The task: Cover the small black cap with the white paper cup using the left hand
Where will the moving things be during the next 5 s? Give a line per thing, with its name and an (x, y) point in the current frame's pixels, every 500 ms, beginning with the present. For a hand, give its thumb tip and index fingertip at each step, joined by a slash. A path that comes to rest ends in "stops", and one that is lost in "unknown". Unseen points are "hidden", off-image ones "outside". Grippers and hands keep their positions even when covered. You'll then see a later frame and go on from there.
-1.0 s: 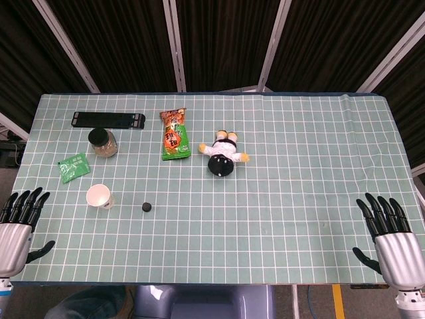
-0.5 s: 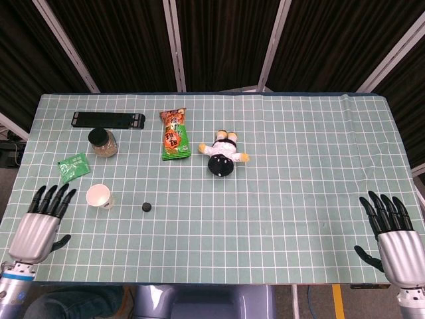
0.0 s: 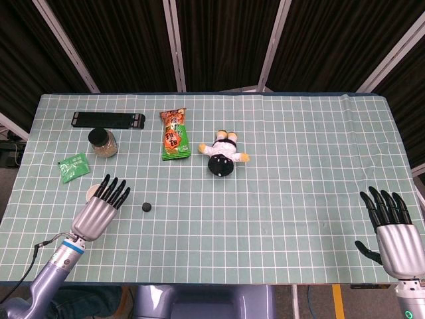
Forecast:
white paper cup: (100, 197) (100, 197) (99, 196) (105, 191) (110, 187) (113, 181) (114, 177) (114, 177) (113, 177) hidden (145, 189)
left robot hand: (114, 214)/(129, 189) (106, 211)/(129, 185) (101, 206)/(116, 194) (100, 203)/(107, 179) (110, 195)/(105, 179) (109, 197)/(100, 154) (106, 197)/(120, 159) (116, 190)/(131, 168) (115, 189)/(128, 170) (120, 191)/(128, 171) (137, 194)/(137, 174)

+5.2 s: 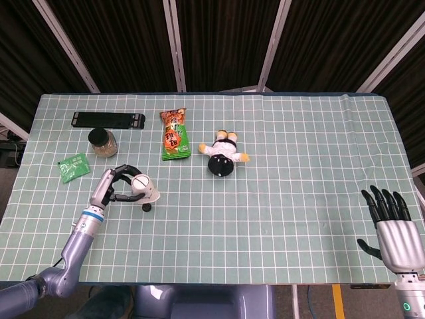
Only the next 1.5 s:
white paper cup: (145, 189) (149, 198) (147, 200) (145, 201)
left robot hand: (144, 195)/(141, 175) (147, 203)/(145, 183) (144, 206)/(139, 176) (141, 207)/(130, 163)

